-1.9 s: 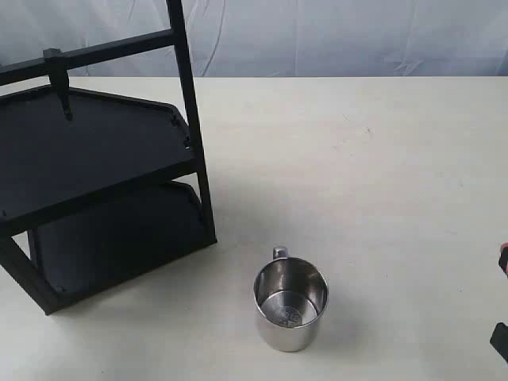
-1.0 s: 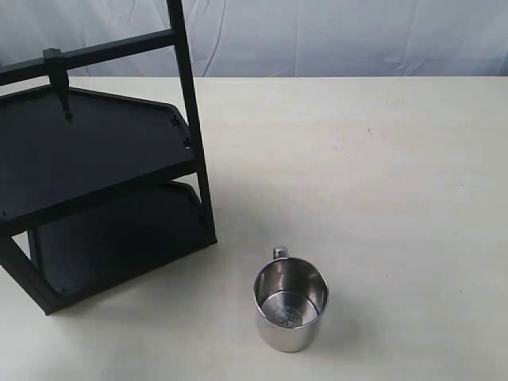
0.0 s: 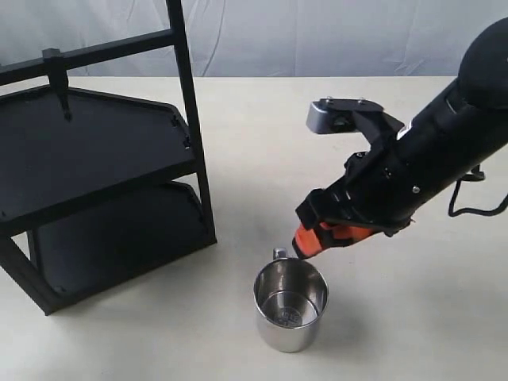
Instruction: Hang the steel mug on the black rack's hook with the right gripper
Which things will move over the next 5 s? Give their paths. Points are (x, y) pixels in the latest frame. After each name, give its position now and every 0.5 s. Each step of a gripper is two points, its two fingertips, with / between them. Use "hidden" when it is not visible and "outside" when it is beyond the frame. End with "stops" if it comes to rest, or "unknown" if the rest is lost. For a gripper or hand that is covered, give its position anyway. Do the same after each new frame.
steel mug: (291, 302) (291, 302) (294, 302) (124, 246) (94, 172) (77, 181) (64, 188) (60, 185) (61, 184) (58, 182) (68, 182)
robot's right gripper: (298, 251)/(339, 239) (300, 273)/(345, 256) (318, 290)/(320, 290) (165, 231)/(166, 230) (134, 165)/(136, 164) (89, 172)/(91, 172) (103, 178)/(104, 178) (101, 179)/(105, 177) (95, 182)/(109, 175) (92, 183)/(105, 177) (101, 180)/(116, 174)

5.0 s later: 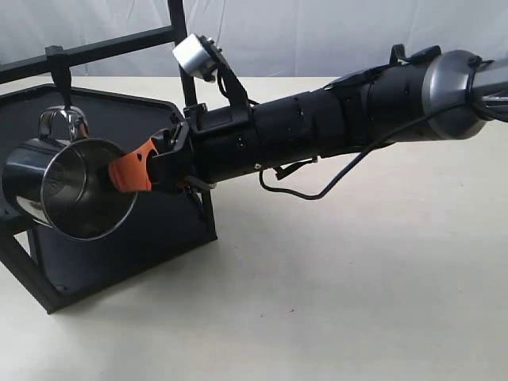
steel mug: (68, 182) (80, 178) (93, 175) (102, 172) stops
robot's right gripper: (101, 180)/(116, 174) (99, 181)/(120, 172) (103, 177)/(128, 164) (118, 175)/(144, 159) (128, 169)/(154, 147) (243, 128)/(244, 127) (365, 165)/(365, 165) (421, 159)/(421, 159) outside outside outside

